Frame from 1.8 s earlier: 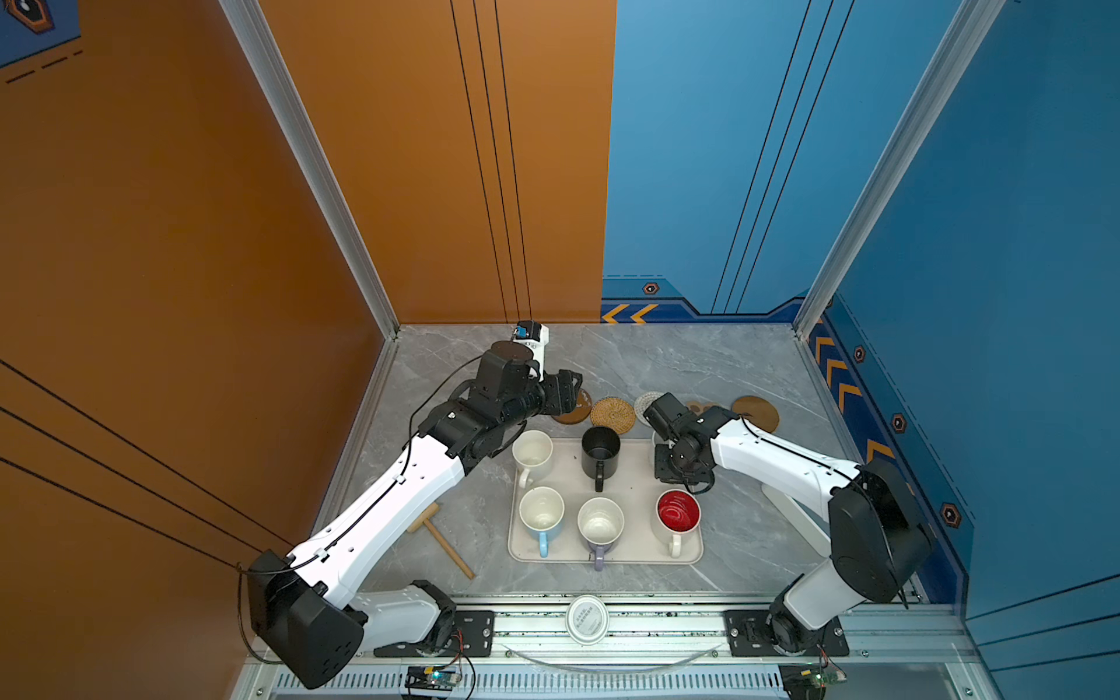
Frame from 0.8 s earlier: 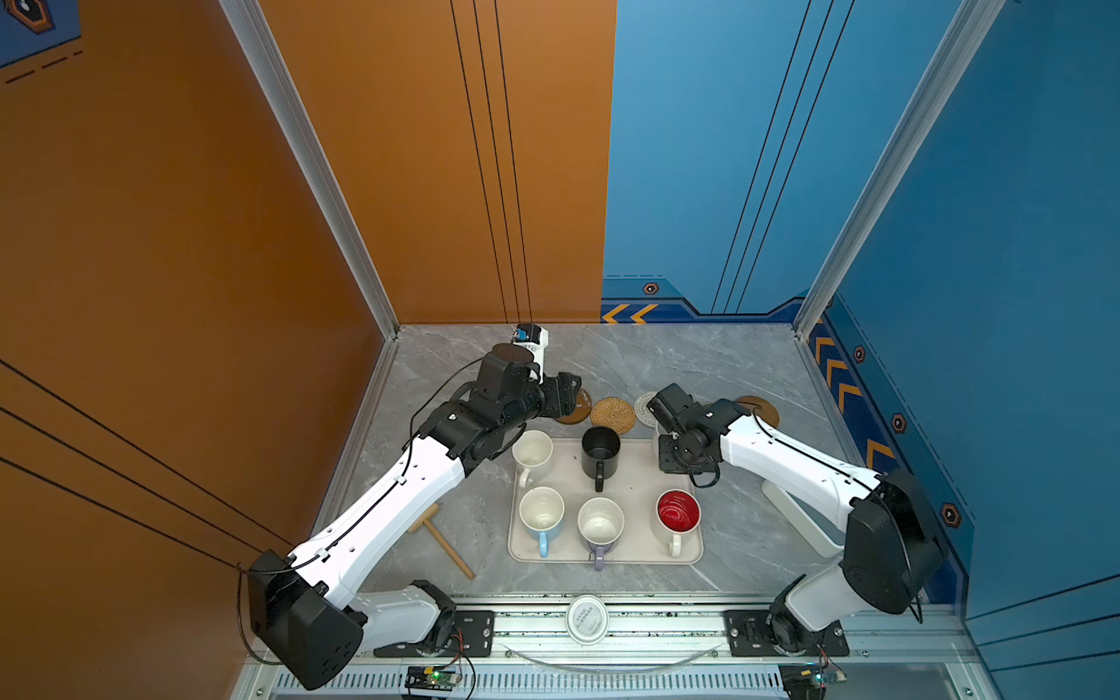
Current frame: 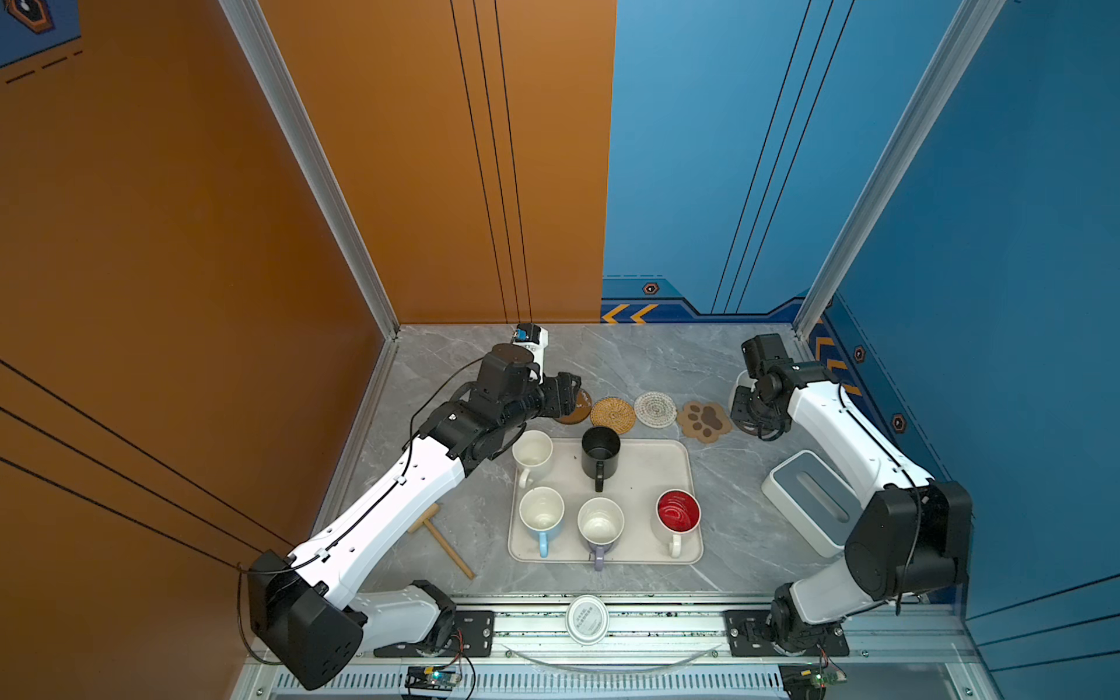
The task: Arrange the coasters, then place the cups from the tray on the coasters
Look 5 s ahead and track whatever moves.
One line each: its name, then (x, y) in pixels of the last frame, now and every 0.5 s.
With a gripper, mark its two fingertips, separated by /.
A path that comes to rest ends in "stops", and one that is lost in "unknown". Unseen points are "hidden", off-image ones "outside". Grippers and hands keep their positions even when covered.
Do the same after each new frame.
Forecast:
robot's left gripper: (549, 380)/(581, 382) (548, 380)/(580, 381) (548, 380)/(580, 381) (546, 380)/(578, 381) (545, 381)/(578, 381) (544, 381)/(578, 382) (540, 385)/(574, 386) (536, 387)/(570, 388) (528, 392)/(563, 394) (516, 399)/(553, 400) (509, 399)/(546, 400)
robot's right gripper: (748, 419)/(754, 420) (757, 419)/(762, 421) (757, 418)/(762, 420) (756, 418)/(761, 419) (758, 418)/(763, 420) (757, 419)/(763, 421) (748, 417)/(770, 423) (750, 393)/(784, 403) (673, 425)/(704, 428) (602, 471)/(626, 470) (585, 481)/(604, 481)

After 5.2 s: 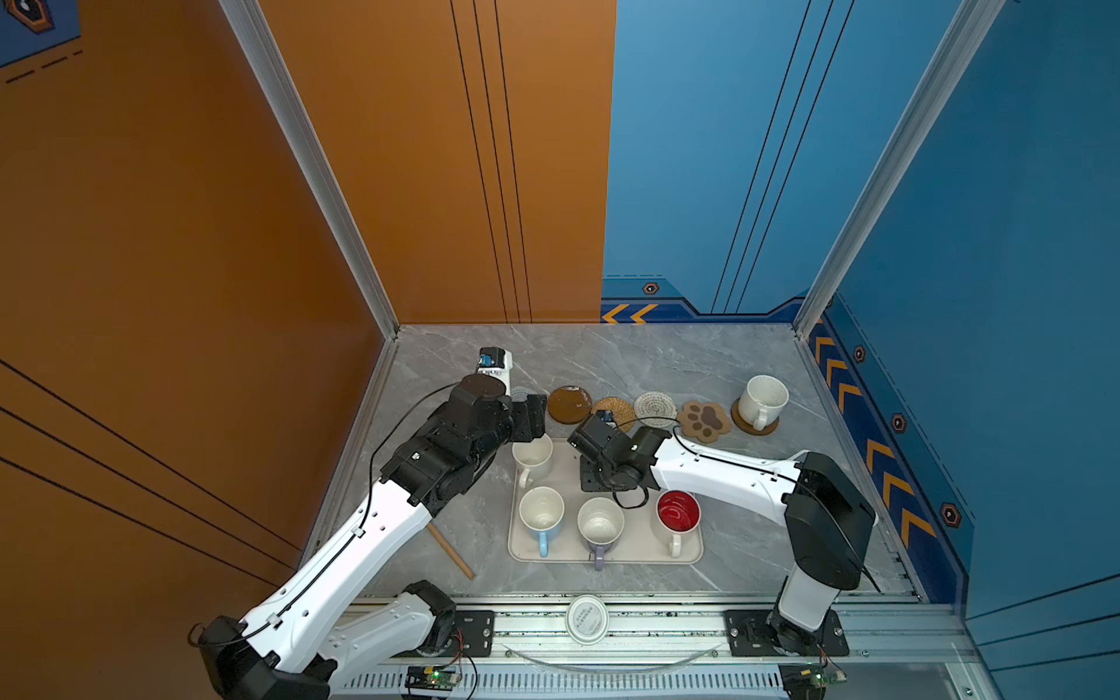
robot's right gripper: (586, 477)/(604, 477) (597, 475)/(610, 475) (602, 470)/(614, 471) (604, 468)/(610, 468) (605, 468)/(610, 468) (608, 467)/(613, 466) (612, 459)/(617, 459) (638, 431)/(643, 431) (696, 411)/(701, 412) (710, 413)/(715, 414) (709, 415)/(713, 416)

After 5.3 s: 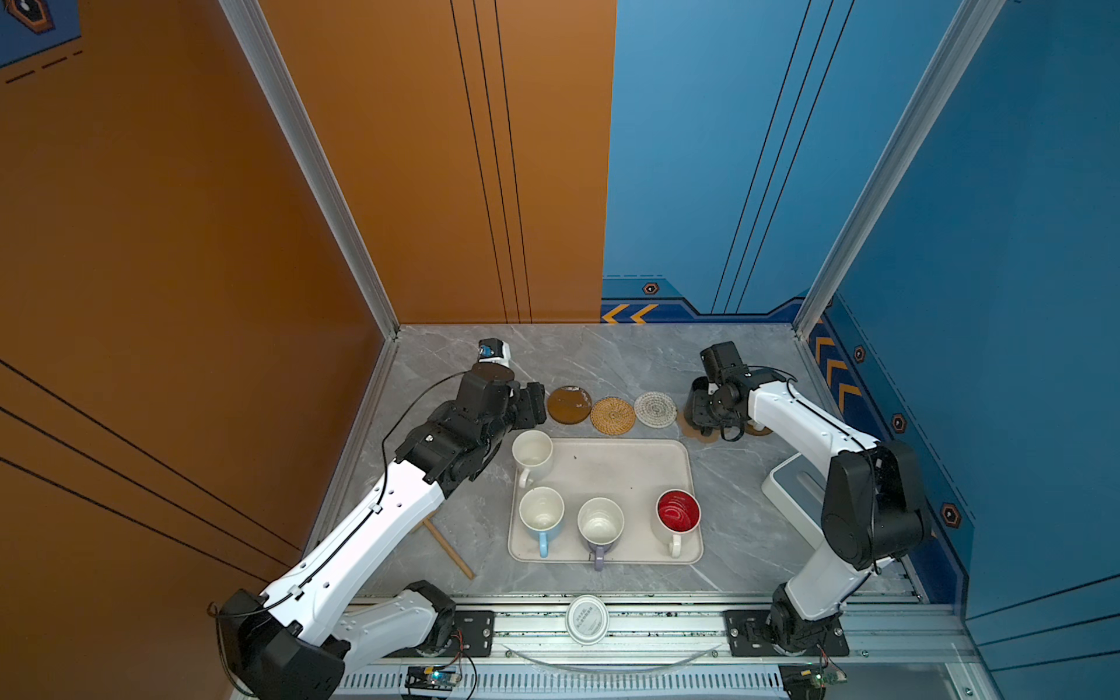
robot's left gripper: (507, 393)/(544, 389) (506, 392)/(543, 389) (506, 392)/(543, 389) (506, 392)/(543, 389) (504, 393)/(541, 389) (496, 426)/(533, 428) (496, 477)/(529, 481) (496, 484)/(526, 484) (504, 475)/(532, 473) stops
robot's right gripper: (707, 416)/(711, 416) (708, 417)/(712, 418) (708, 418)/(713, 418) (705, 420)/(715, 421) (697, 416)/(722, 418) (691, 400)/(725, 402) (681, 408)/(715, 410) (678, 412)/(712, 414) stops

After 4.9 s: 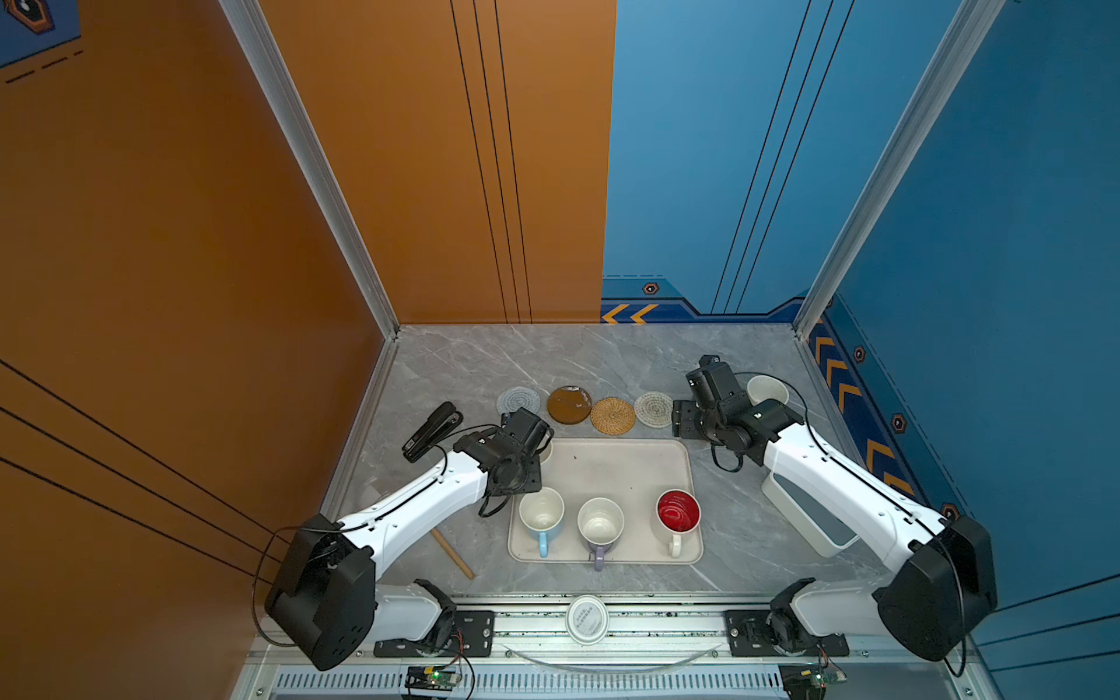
robot's left gripper: (510, 480)/(532, 478) (514, 480)/(533, 477) (521, 478)/(530, 477) (523, 477)/(529, 477) (524, 452)/(531, 451) (518, 420)/(524, 420) (508, 413)/(514, 412) (512, 408)/(518, 407) (514, 411)/(519, 410) (512, 410)/(522, 409) (505, 408)/(528, 406)

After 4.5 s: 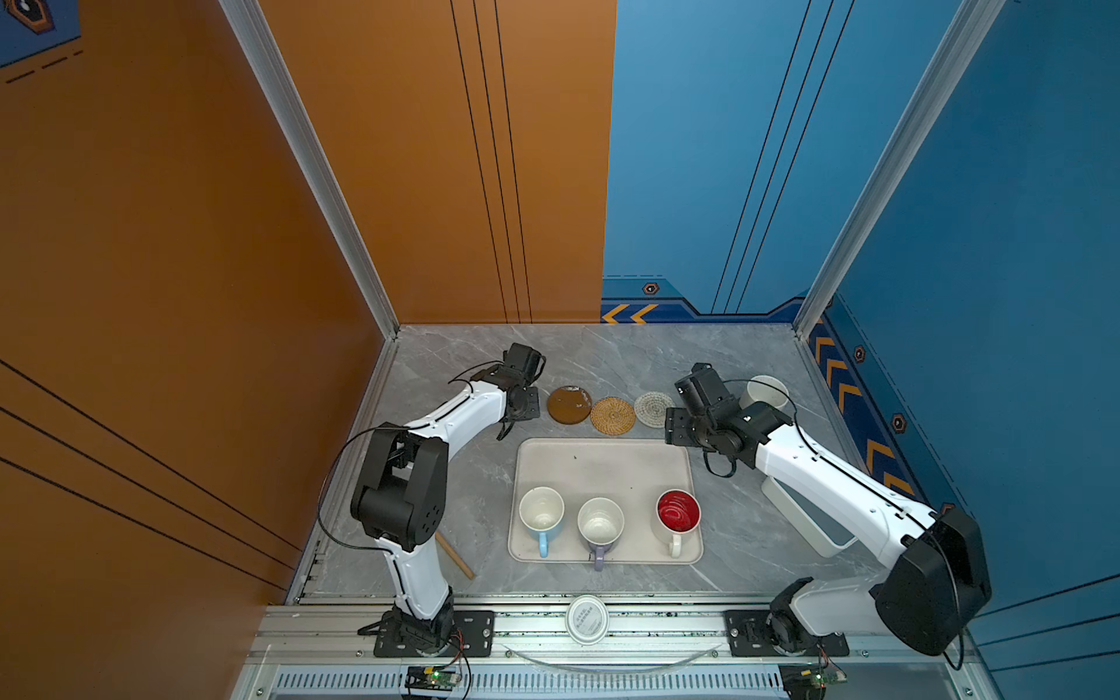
robot's left gripper: (512, 409)/(523, 408) (505, 407)/(527, 405) (493, 400)/(523, 395) (496, 405)/(532, 402) (501, 414)/(540, 414) (505, 419)/(545, 419) (509, 418)/(548, 418) stops
robot's right gripper: (669, 425)/(702, 427) (668, 425)/(701, 427) (656, 432)/(691, 430) (660, 492)/(697, 483) (673, 535)/(711, 530) (670, 543)/(706, 541) (668, 547)/(691, 547) (665, 545)/(684, 545) (668, 545)/(685, 547) stops

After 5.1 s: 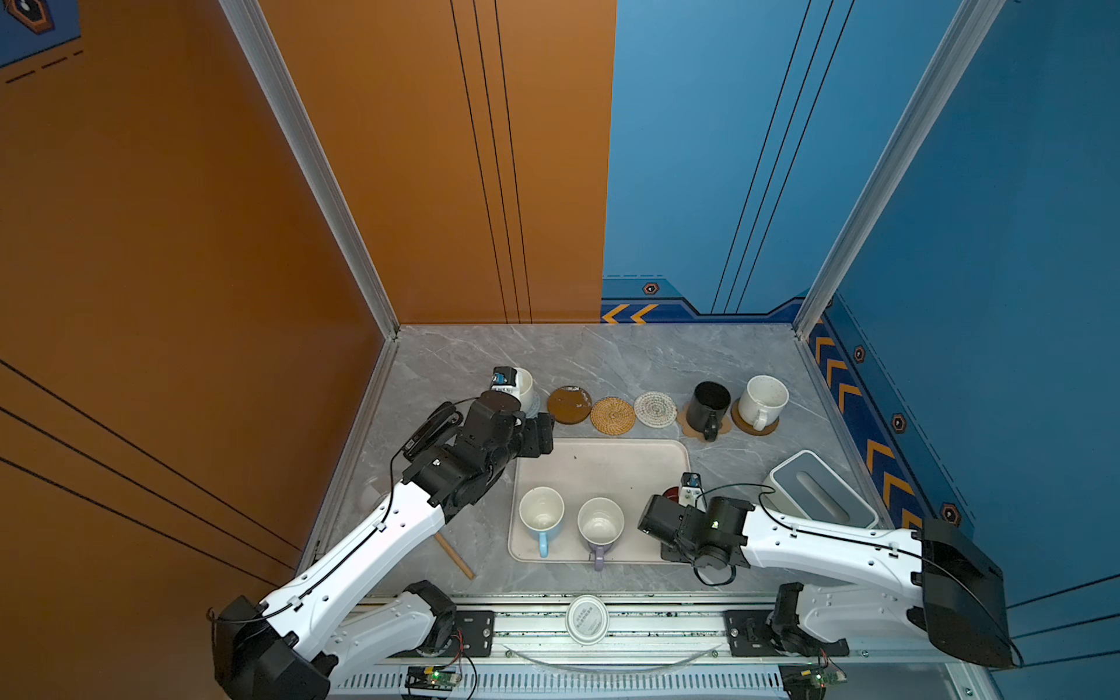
white mug with red interior: (681, 513) (681, 511) (681, 509) (671, 489) hidden hidden (655, 401) stops
robot's right gripper: (675, 542)/(687, 543) (677, 542)/(684, 543) (679, 541)/(683, 541) (671, 525)/(675, 525) (668, 477)/(672, 477) (665, 439)/(669, 439) (656, 427)/(660, 426) (660, 421)/(664, 421) stops

